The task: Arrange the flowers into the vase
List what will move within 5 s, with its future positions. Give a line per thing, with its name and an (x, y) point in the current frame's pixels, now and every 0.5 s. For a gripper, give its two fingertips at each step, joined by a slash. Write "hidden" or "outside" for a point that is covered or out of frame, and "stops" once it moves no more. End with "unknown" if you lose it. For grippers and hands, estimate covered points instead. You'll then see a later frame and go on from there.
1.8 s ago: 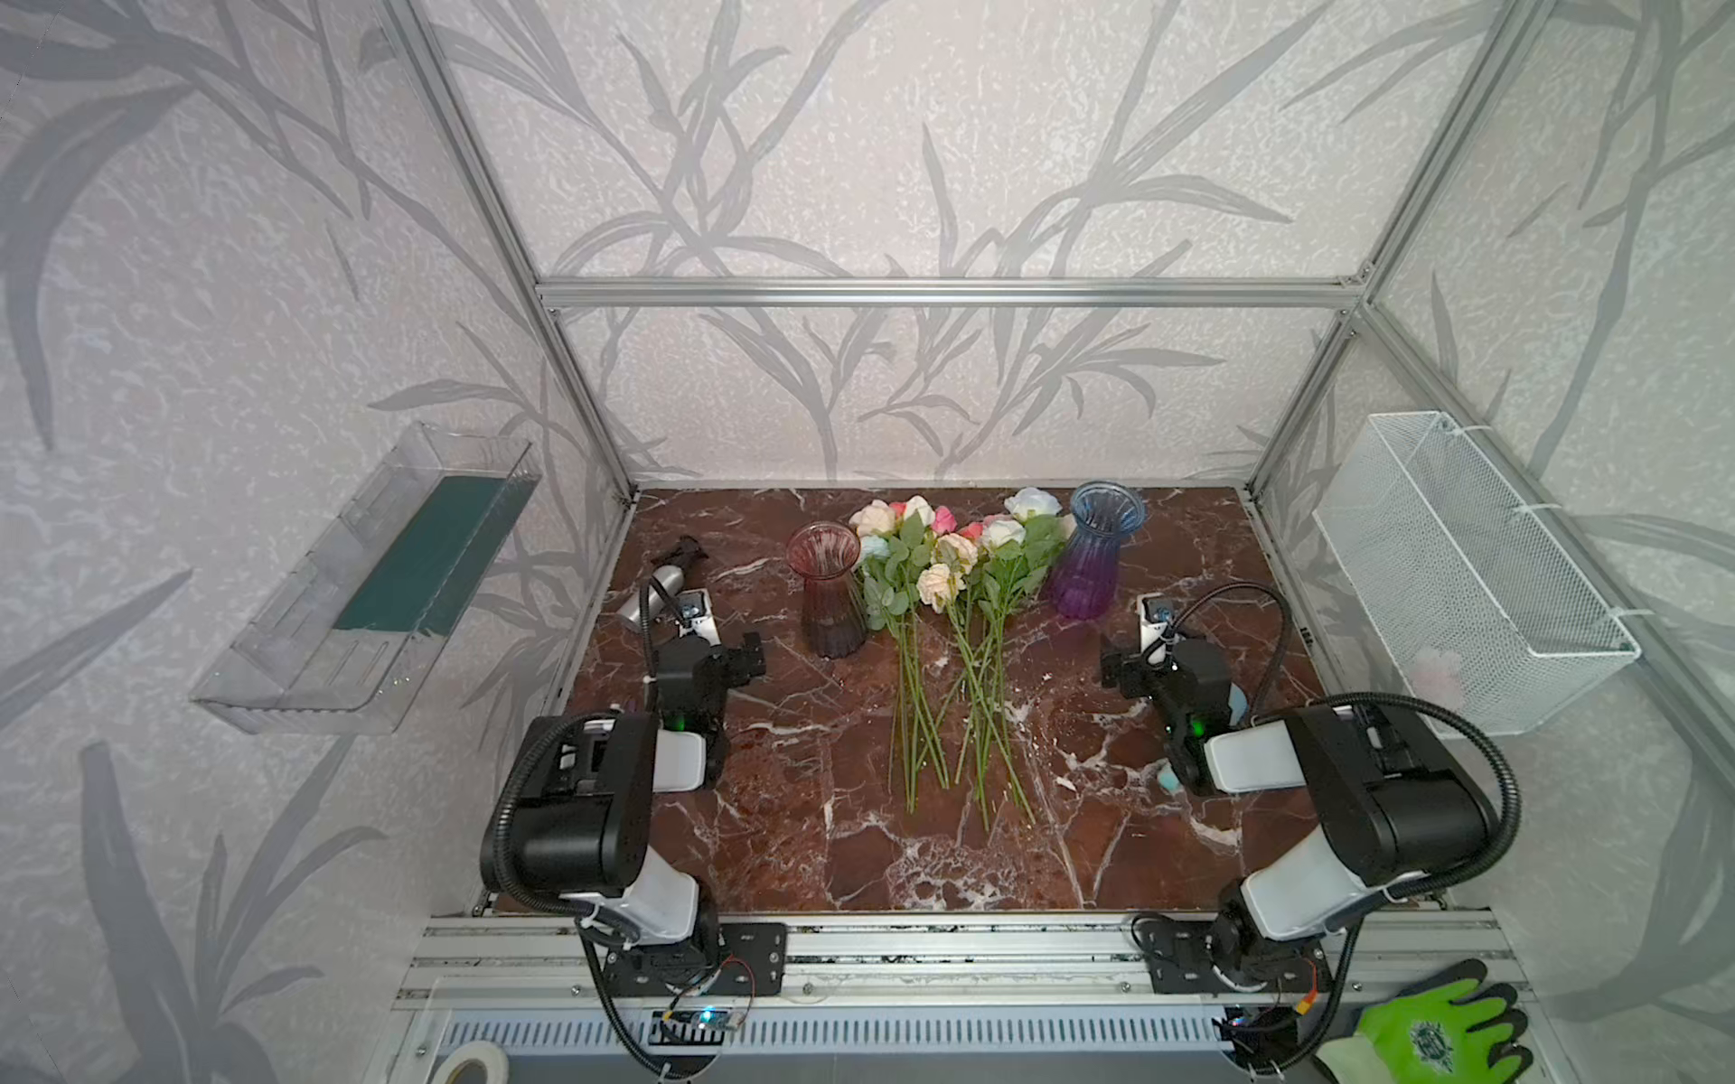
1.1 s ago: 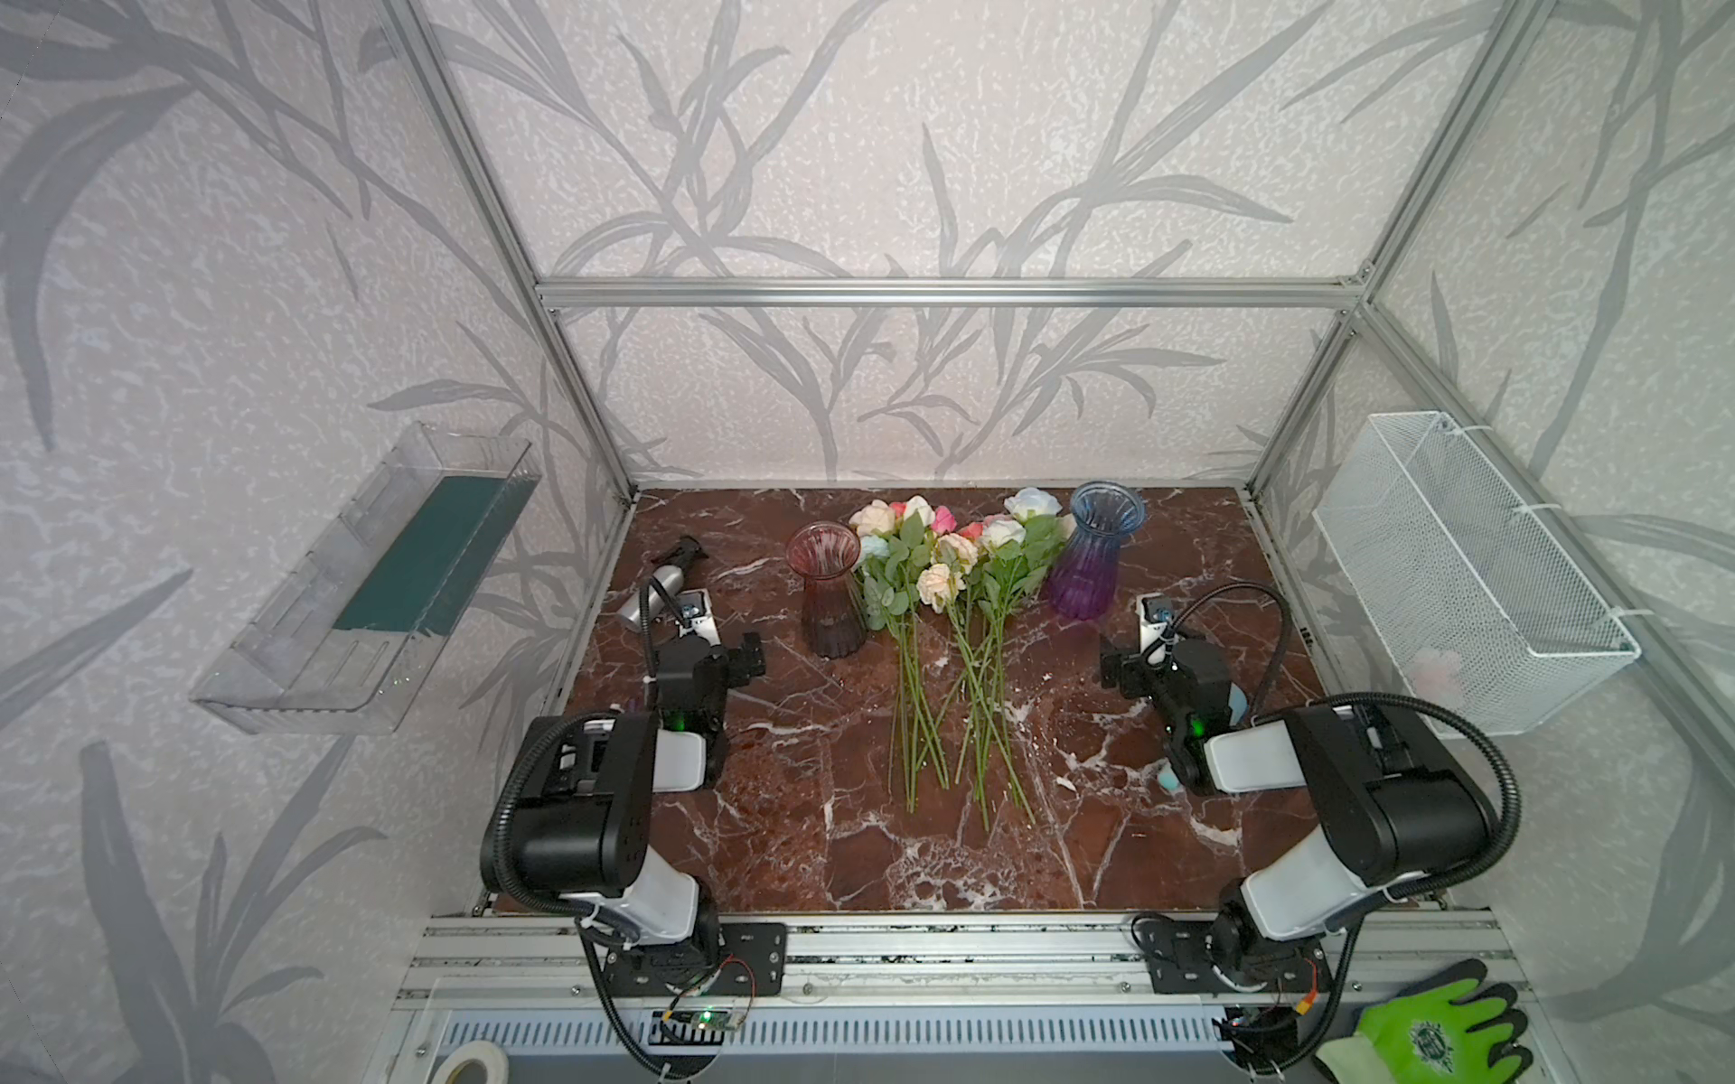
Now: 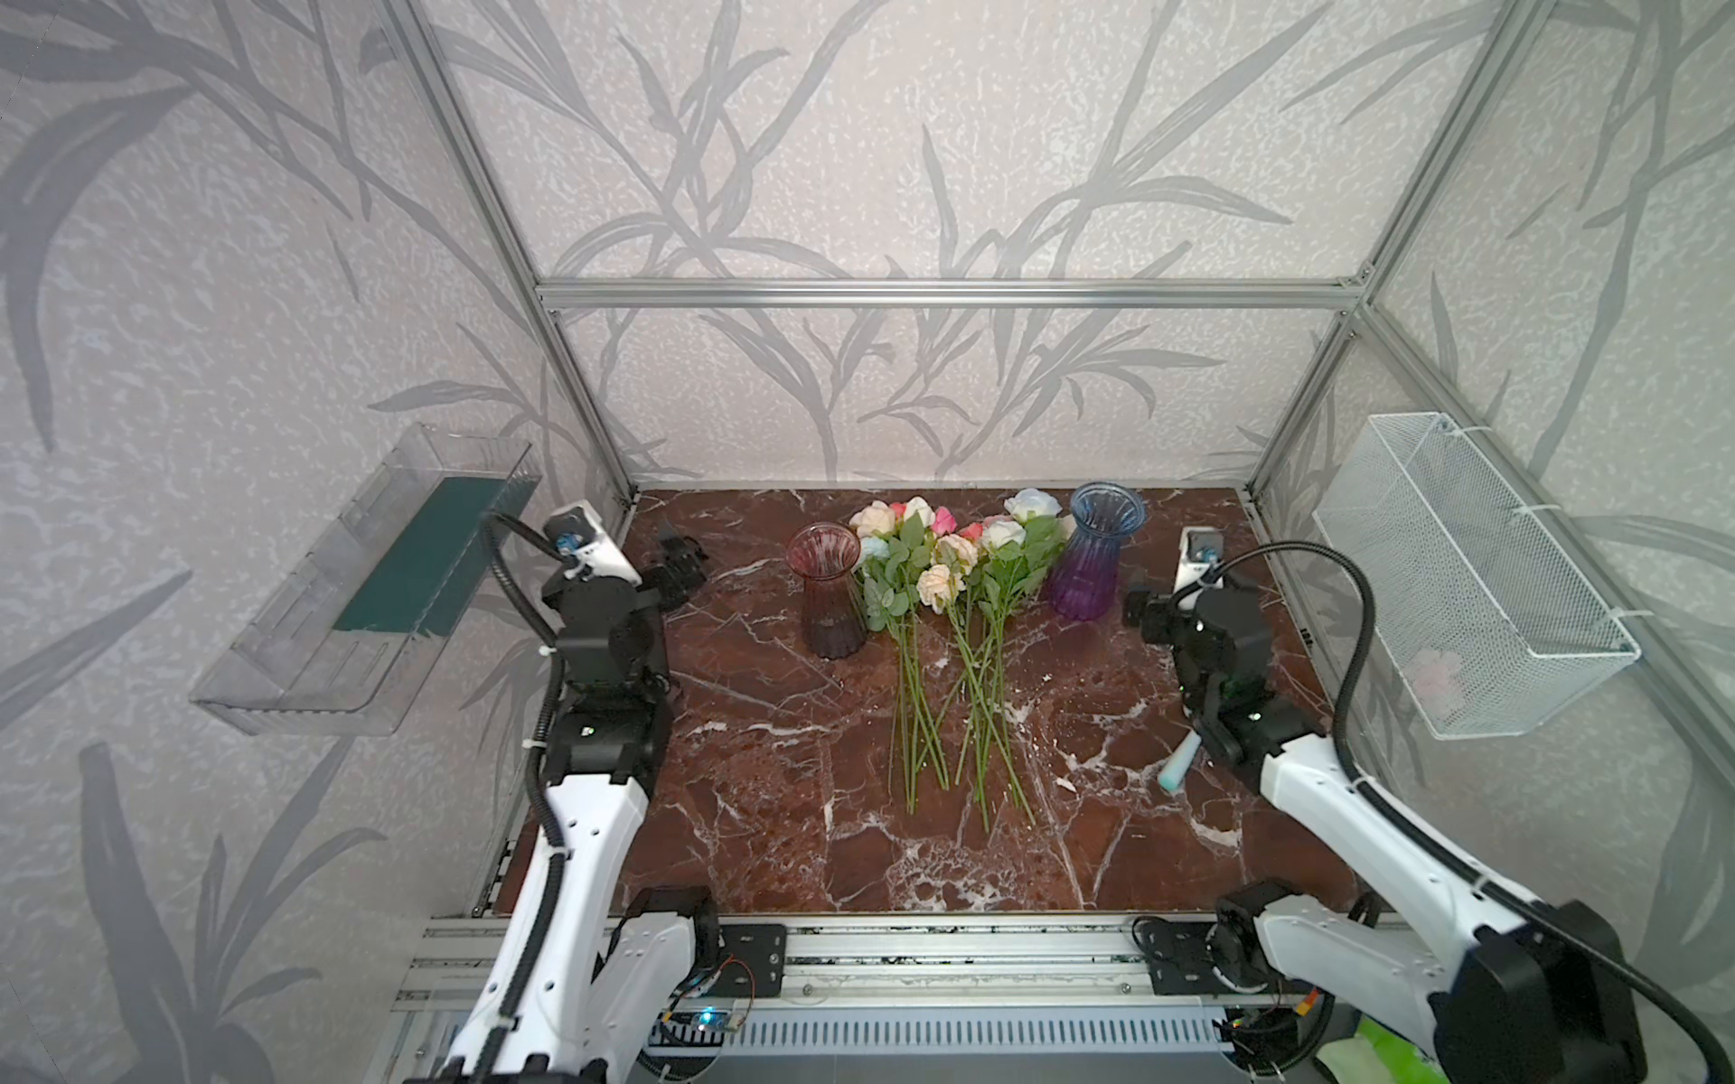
blue and purple glass vase: (1093, 550) (1093, 550) (1093, 550) (1091, 552) (1088, 556) (1100, 584) (1106, 627) stops
robot's left gripper: (583, 547)/(663, 516) (638, 520)/(682, 479) (833, 501)/(875, 491) (887, 551)/(927, 550) (888, 555)/(929, 556) (890, 556)/(929, 557) (900, 557)/(937, 557) (898, 559)/(937, 559) (858, 542)/(901, 541) (776, 532)/(817, 517) (801, 524)/(833, 509)
robot's right gripper: (1141, 565)/(1218, 567) (1180, 505)/(1236, 524) (1125, 511)/(1172, 522) (1118, 522)/(1143, 528) (1118, 525)/(1123, 527) (1129, 543)/(1134, 546) (1142, 600)/(1148, 603) (1156, 573)/(1183, 583) (1071, 605)/(1097, 599) (990, 637)/(1004, 631) (993, 641)/(1009, 637)

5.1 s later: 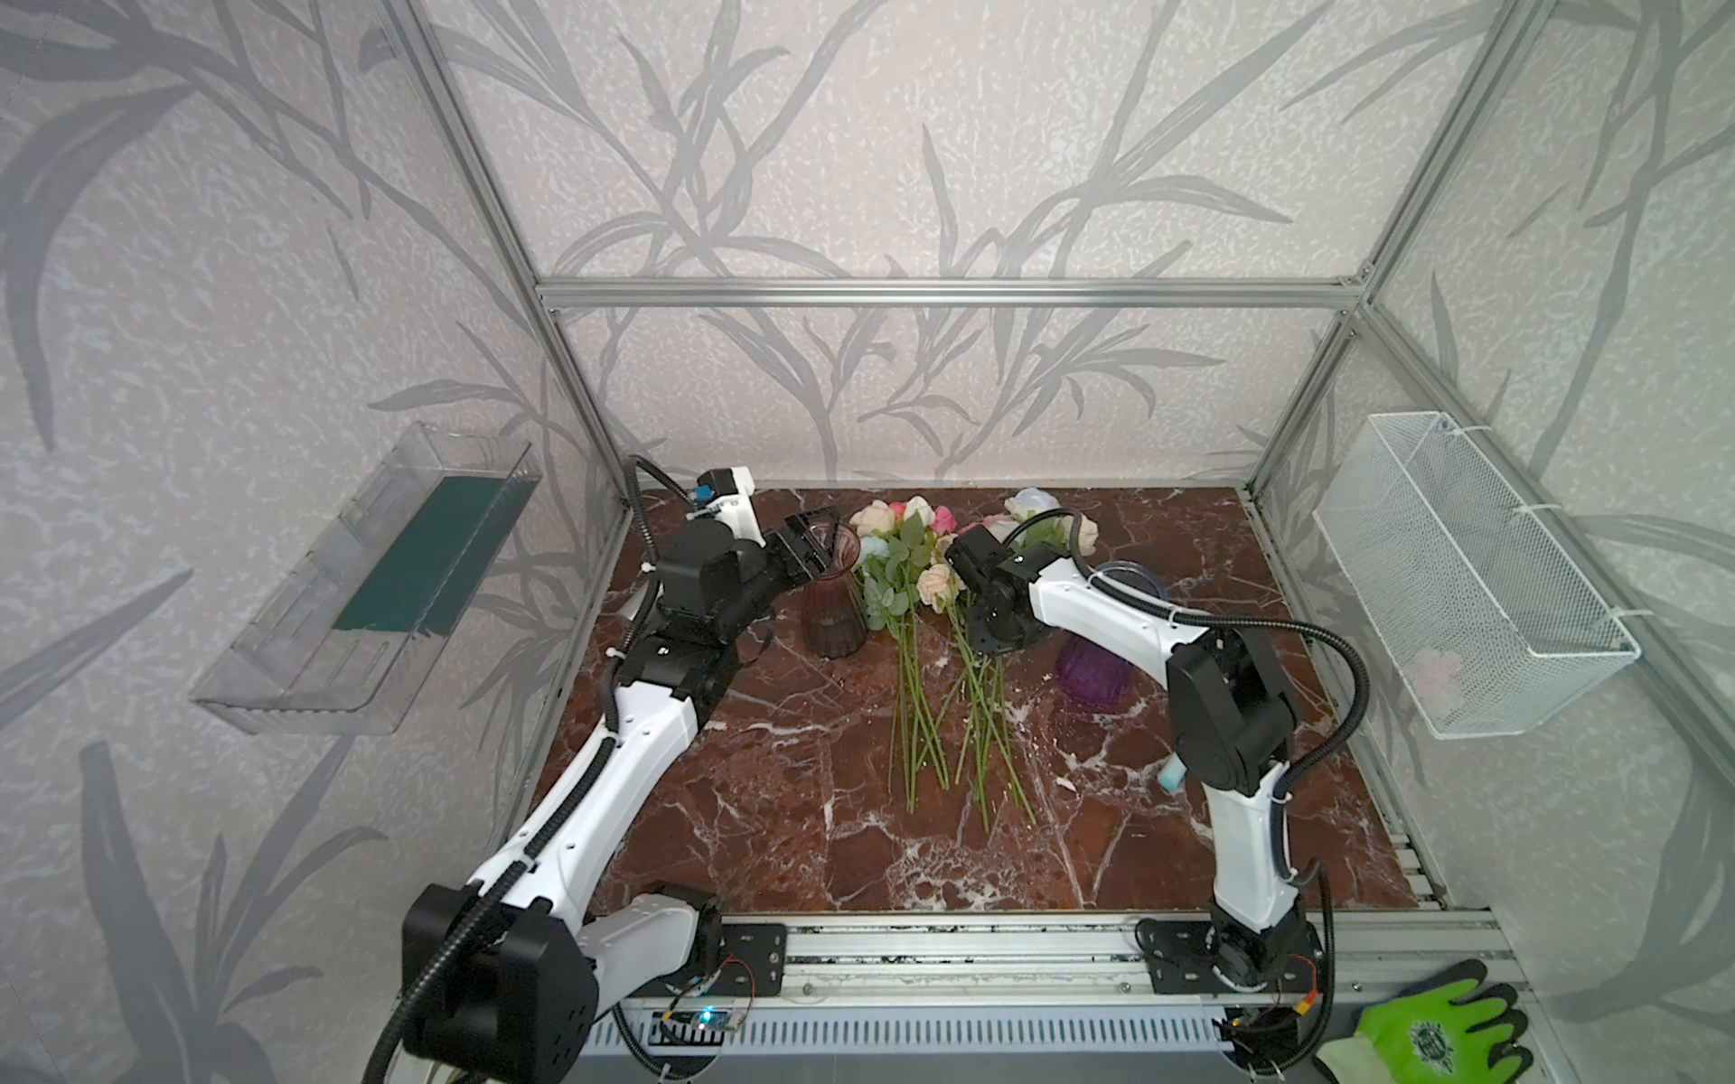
cream-white rose: (1009, 618) (1003, 618) (998, 599) (989, 579) (986, 550) (980, 596) (984, 571) (1047, 484) (1120, 471) (1187, 460) (1184, 494)
pale blue-white rose: (998, 642) (995, 642) (979, 629) (965, 613) (949, 585) (943, 621) (959, 645) stops
robot's left gripper: (803, 524)/(835, 509) (808, 523)/(838, 509) (812, 523)/(841, 509) (824, 525)/(852, 511) (832, 522)/(859, 508) (836, 521)/(862, 508) (841, 519)/(865, 507) (923, 545)/(946, 543) (1029, 637)/(1052, 646) (1024, 638)/(1050, 648) (1013, 633)/(1043, 644)
robot's right gripper: (994, 642)/(1009, 638) (991, 652)/(993, 651) (992, 632)/(993, 632) (989, 626)/(990, 626) (969, 585)/(970, 584) (951, 634)/(953, 633) (961, 602)/(962, 602) (1042, 494)/(1043, 493) (1185, 413)/(1186, 413) (1147, 510)/(1148, 510) (1134, 552)/(1148, 552)

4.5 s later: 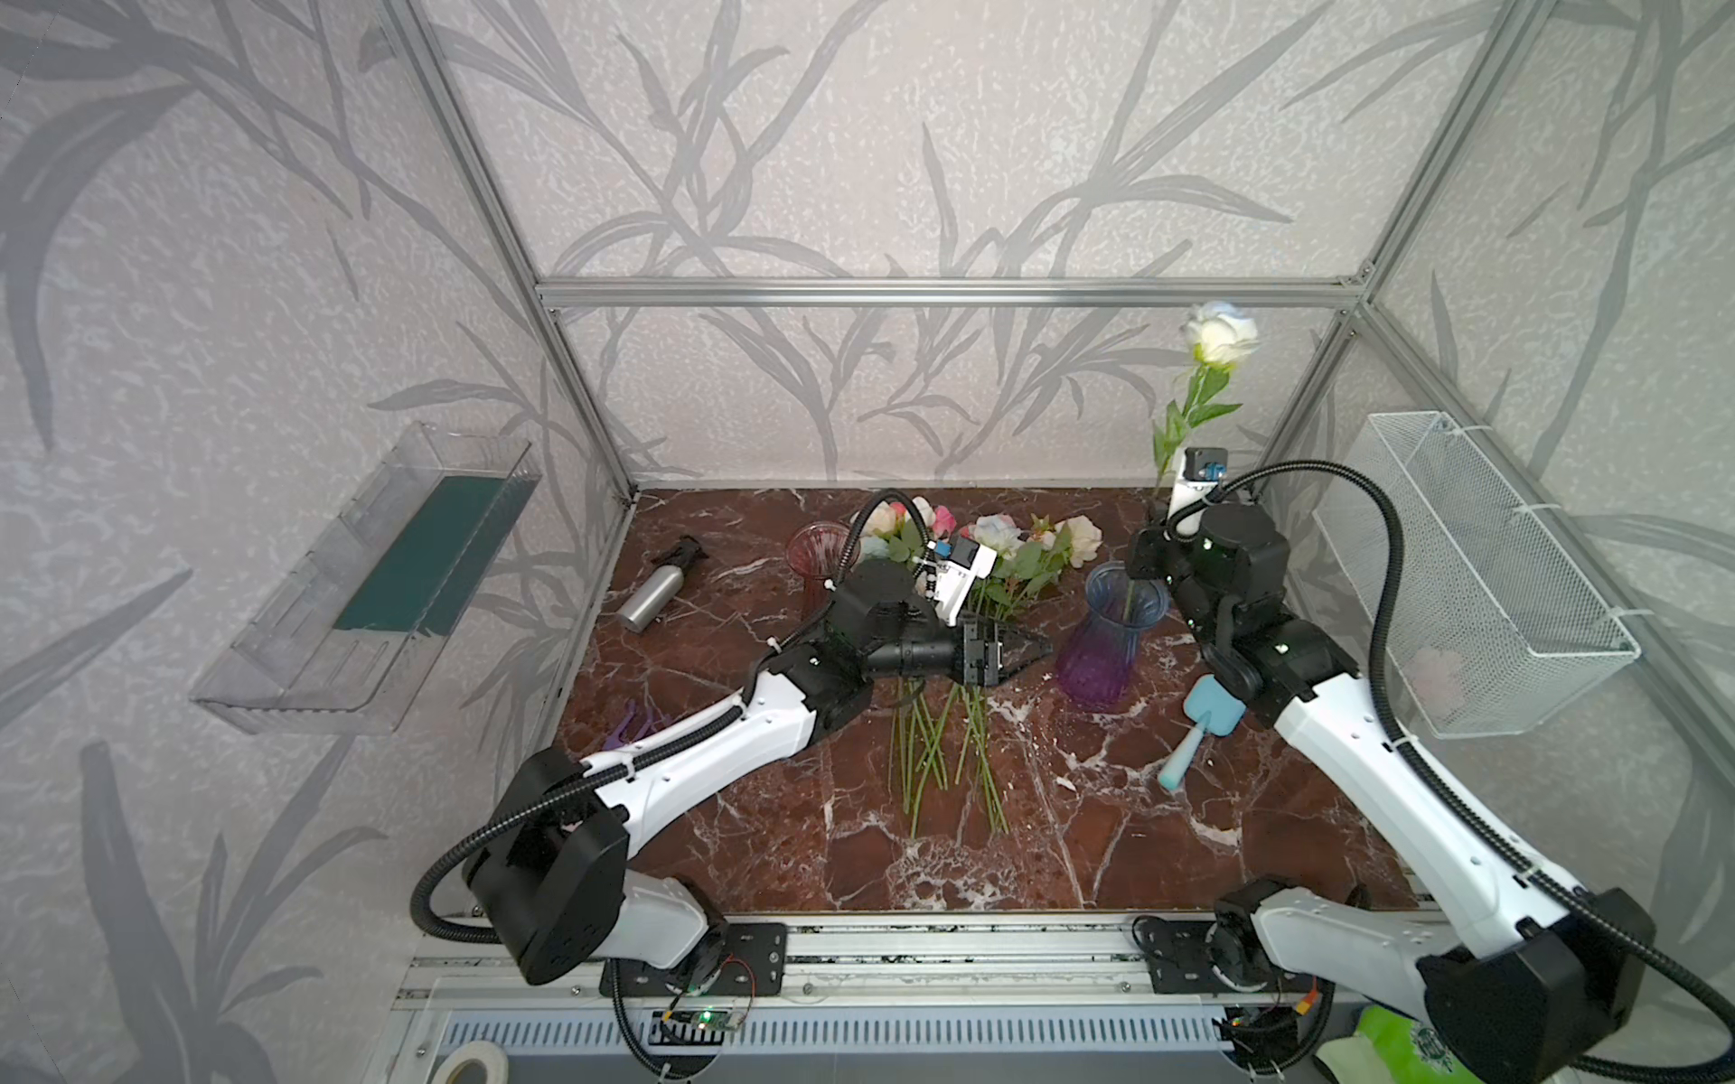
cream-white rose: (1187, 458) (1184, 491) (1181, 525) (1184, 546) stops
pale blue-white rose: (965, 645) (965, 645) (965, 645) (965, 645) (965, 645) (965, 645) (965, 645) (969, 645) (966, 625) (972, 553) (1071, 434)
robot's left gripper: (1025, 638)/(1050, 648) (1014, 634)/(1043, 644) (1005, 632)/(1036, 642) (966, 593)/(999, 601) (810, 528)/(850, 516) (786, 521)/(824, 505) (788, 517)/(820, 500) (793, 516)/(822, 499) (808, 520)/(835, 503) (845, 534)/(872, 517) (921, 562)/(949, 553)
robot's right gripper: (1150, 501)/(1151, 501) (1136, 551)/(1147, 551) (1125, 573)/(1152, 574) (1130, 581)/(1158, 583) (1001, 640)/(1020, 638) (962, 646)/(984, 648) (962, 658)/(978, 660) (962, 653)/(965, 653) (969, 630)/(971, 630) (968, 577)/(971, 576) (1013, 522)/(1015, 522)

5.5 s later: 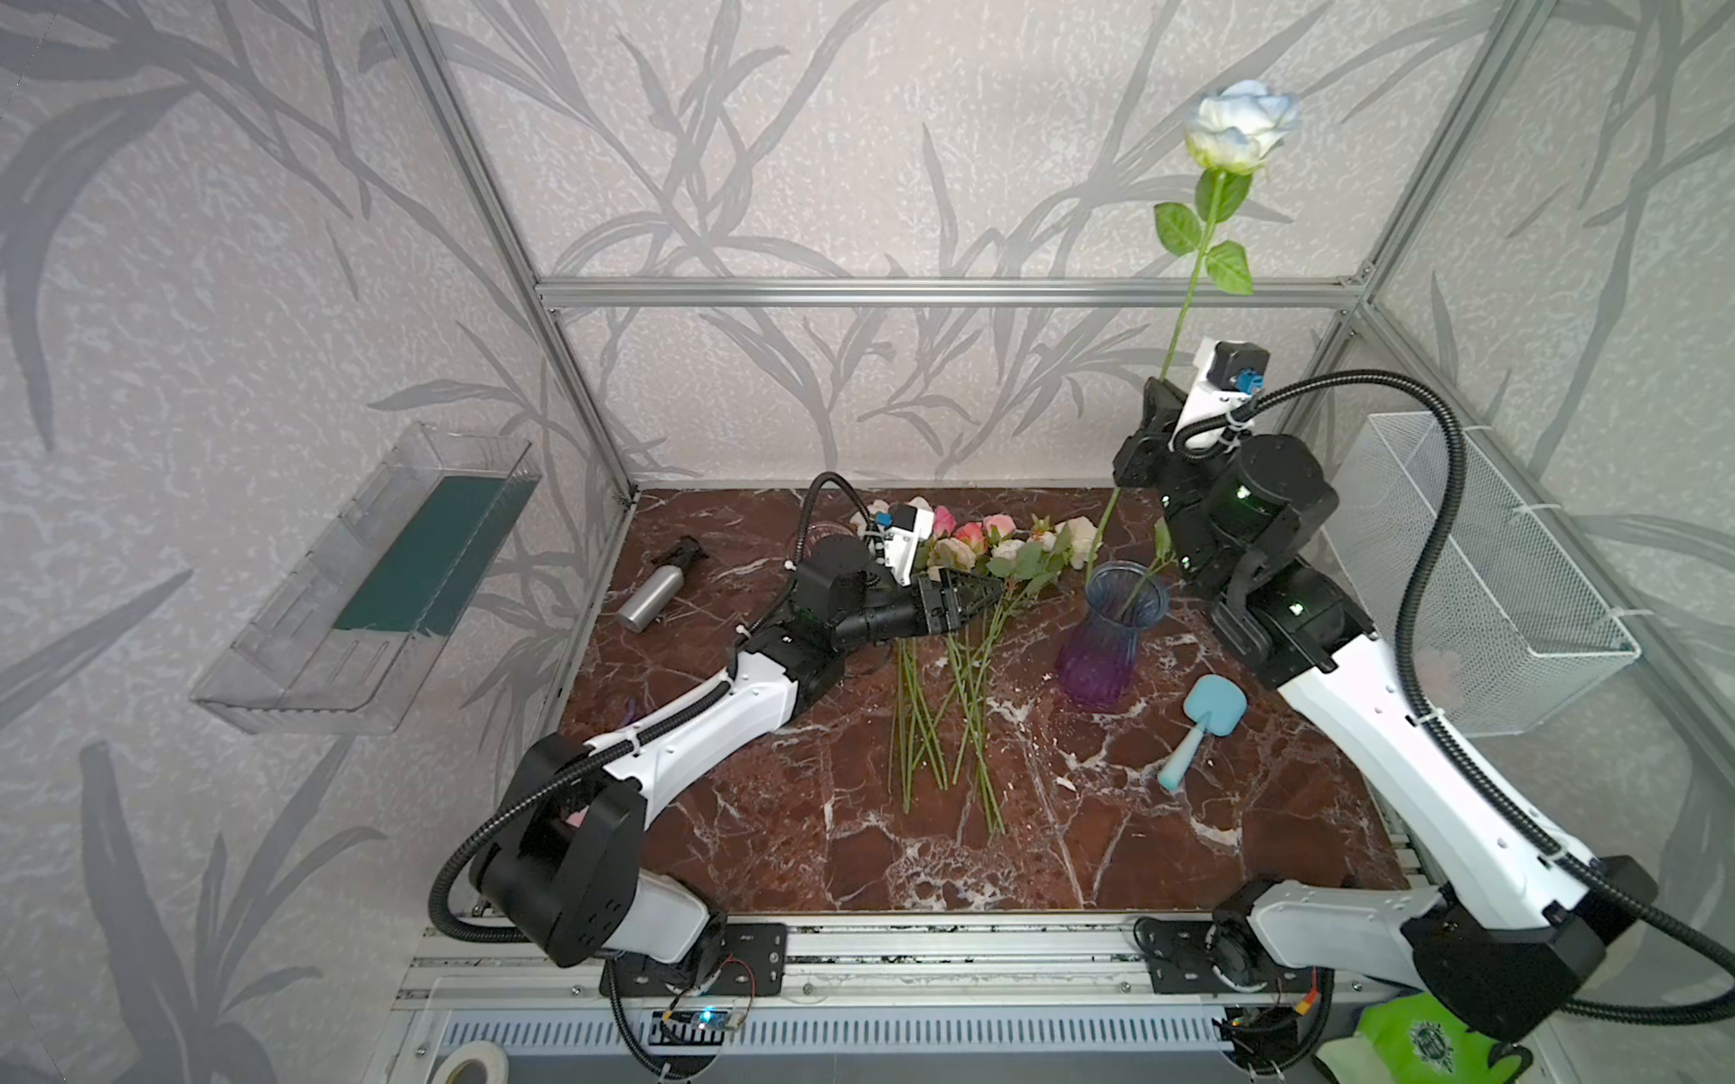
pale blue-white rose: (1193, 306) (1150, 408) (1134, 477) (1134, 509) (1110, 510) (1079, 514) stops
robot's left gripper: (973, 592)/(999, 587) (979, 591)/(1003, 586) (980, 594)/(1005, 589) (981, 595)/(1005, 590) (981, 595)/(1005, 591) (979, 599)/(1005, 595) (896, 566)/(937, 563) (767, 560)/(808, 540) (774, 559)/(811, 539) (791, 564)/(827, 546) (796, 563)/(830, 545)
robot's right gripper: (1152, 382)/(1154, 382) (1144, 446)/(1146, 446) (1131, 528)/(1133, 528) (1131, 546)/(1140, 545) (1134, 546)/(1158, 546) (1125, 555)/(1153, 554) (1009, 612)/(1027, 608) (938, 652)/(955, 648) (947, 654)/(964, 650) stops

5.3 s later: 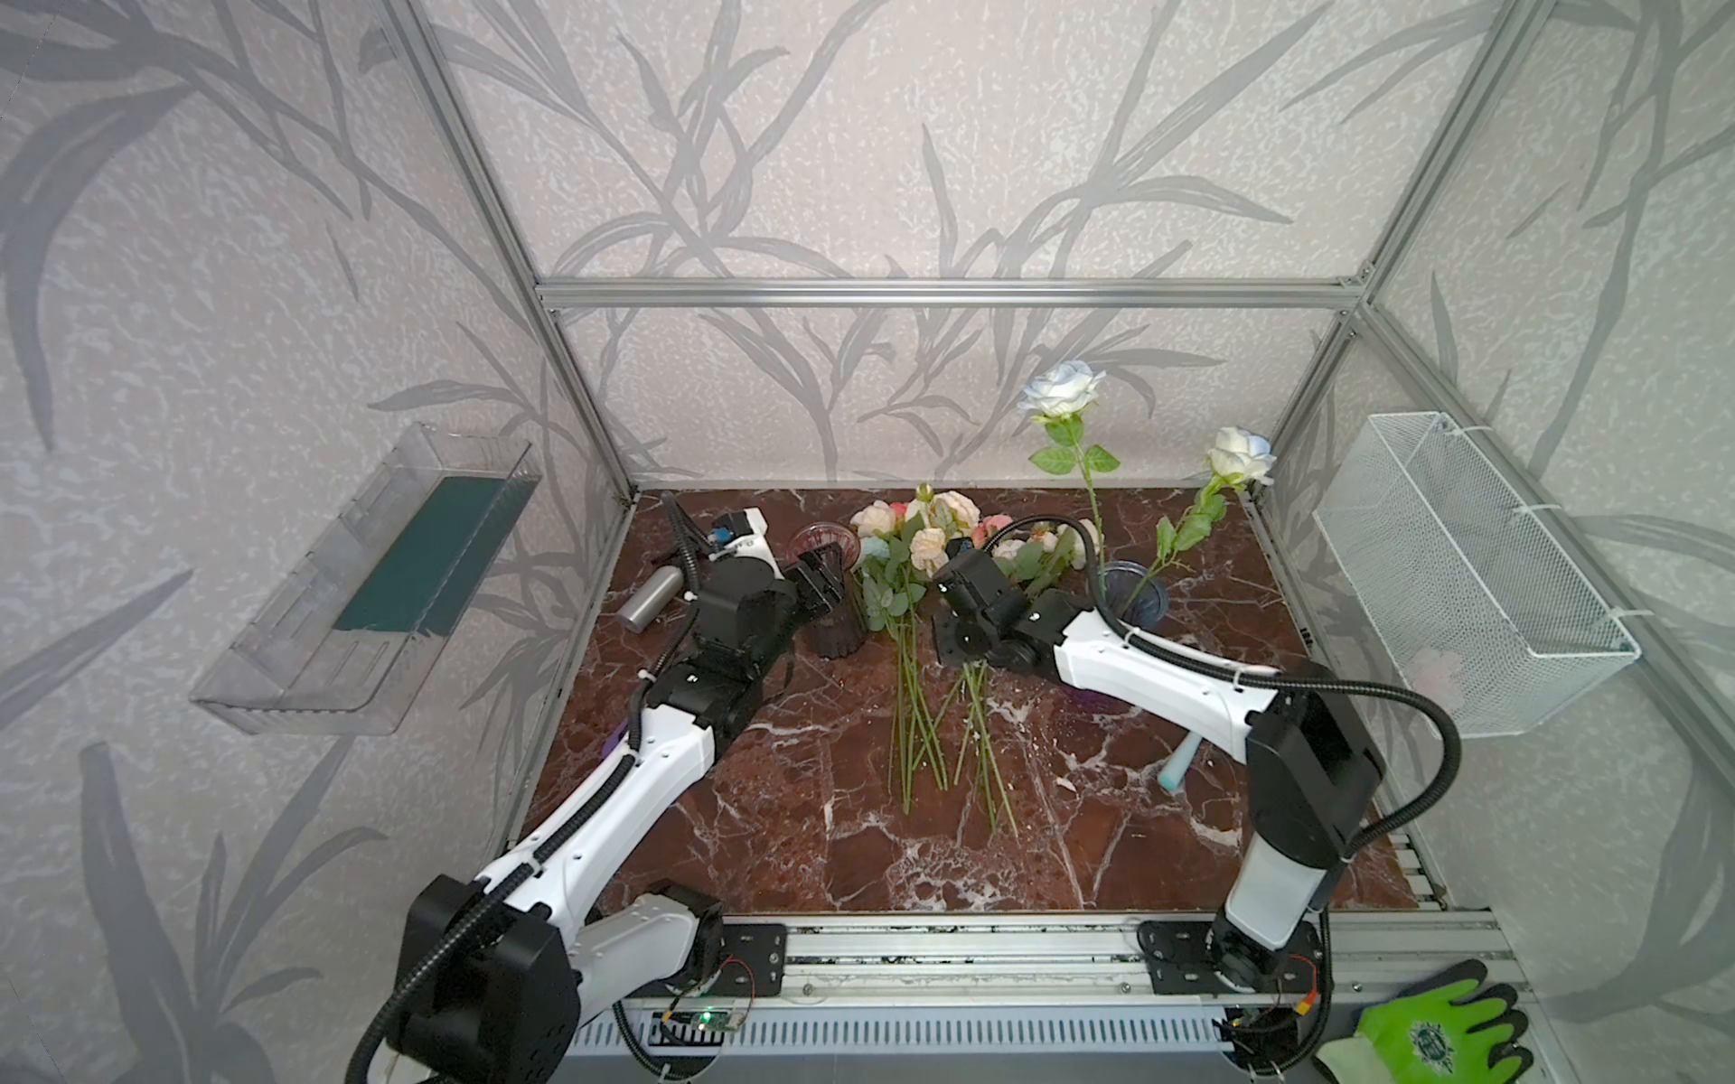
peach flower spray with bud: (960, 634) (957, 610) (995, 493) (1158, 360) (1174, 388) (1153, 435) (1132, 483) (1116, 514) stops
robot's left gripper: (802, 562)/(836, 545) (830, 553)/(862, 539) (908, 556)/(934, 549) (990, 614)/(1016, 614) (989, 614)/(1015, 615) (988, 616)/(1015, 618) (987, 617)/(1015, 619) (952, 599)/(988, 600) (789, 578)/(834, 564) stops
robot's right gripper: (948, 628)/(952, 627) (942, 617)/(946, 616) (979, 523)/(984, 522) (1118, 409)/(1123, 408) (1146, 420)/(1151, 420) (1130, 502)/(1146, 503) (1138, 514)/(1166, 517) (1122, 548)/(1151, 546) (986, 637)/(999, 630) (956, 645)/(980, 635) (956, 643)/(978, 637)

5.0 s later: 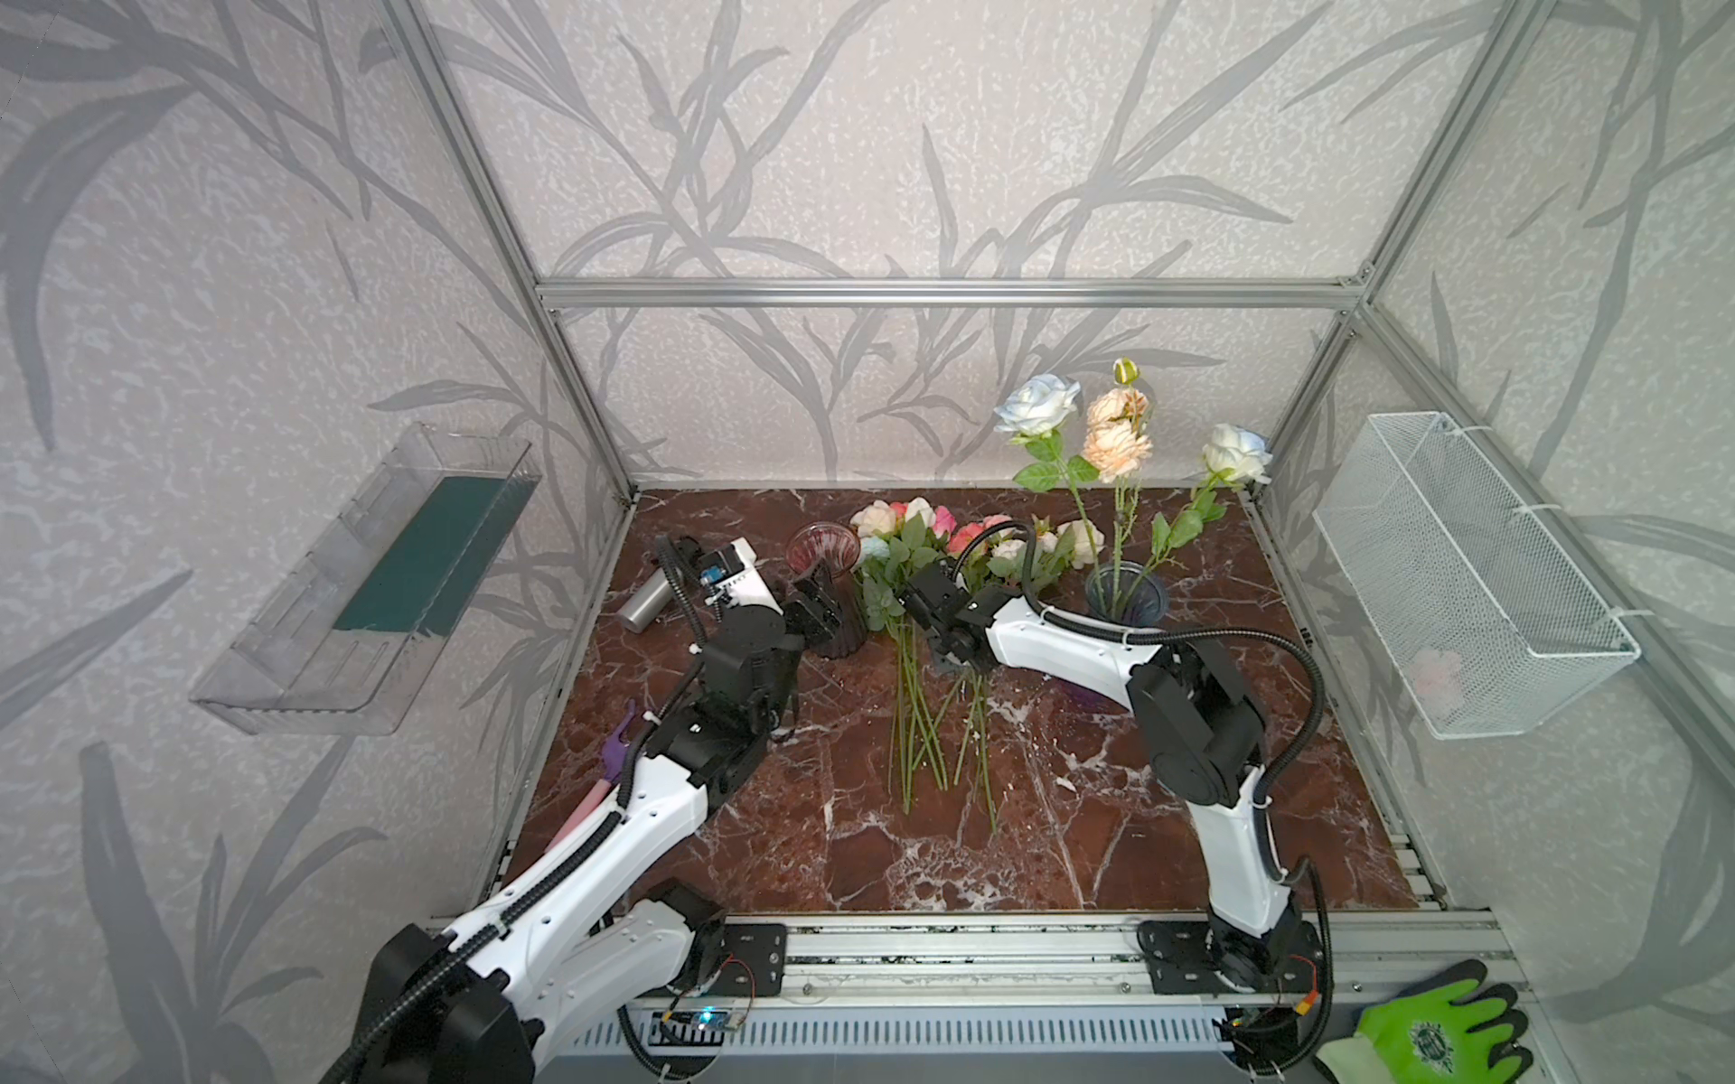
coral pink rose: (973, 650) (976, 650) (976, 644) (973, 634) (966, 623) (958, 593) (977, 511) (1114, 378) (1194, 338) (1175, 388) (1152, 439)
robot's left gripper: (783, 579)/(822, 561) (799, 575)/(837, 558) (810, 576)/(847, 561) (842, 573)/(877, 560) (863, 570)/(896, 559) (877, 547)/(908, 543) (893, 541)/(920, 544) (982, 597)/(1004, 609) (1005, 619)/(1026, 630) (989, 613)/(1018, 631) (981, 609)/(1012, 626)
robot's right gripper: (956, 643)/(978, 637) (963, 643)/(966, 642) (972, 629)/(973, 629) (978, 643)/(979, 643) (965, 631)/(966, 631) (961, 627)/(962, 626) (977, 584)/(978, 583) (1114, 417)/(1116, 417) (1170, 386)/(1172, 386) (1143, 437)/(1146, 437) (1139, 475)/(1142, 475)

